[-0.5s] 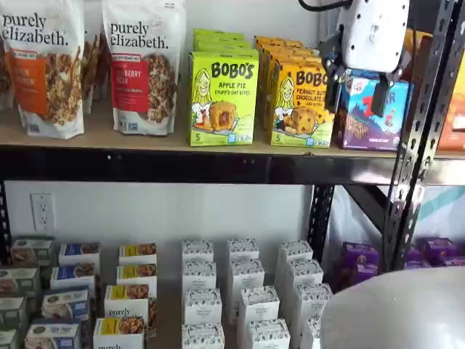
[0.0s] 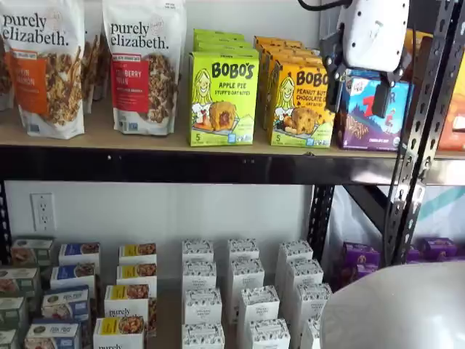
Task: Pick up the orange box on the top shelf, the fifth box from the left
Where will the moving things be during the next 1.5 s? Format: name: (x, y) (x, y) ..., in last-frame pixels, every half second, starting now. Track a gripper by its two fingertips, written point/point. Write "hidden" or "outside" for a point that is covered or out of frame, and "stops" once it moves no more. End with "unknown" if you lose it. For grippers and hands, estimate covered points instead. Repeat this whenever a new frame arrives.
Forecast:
robot gripper: (331, 109)/(379, 116) (330, 101)/(375, 107) (327, 87)/(370, 91) (323, 78)/(363, 82)

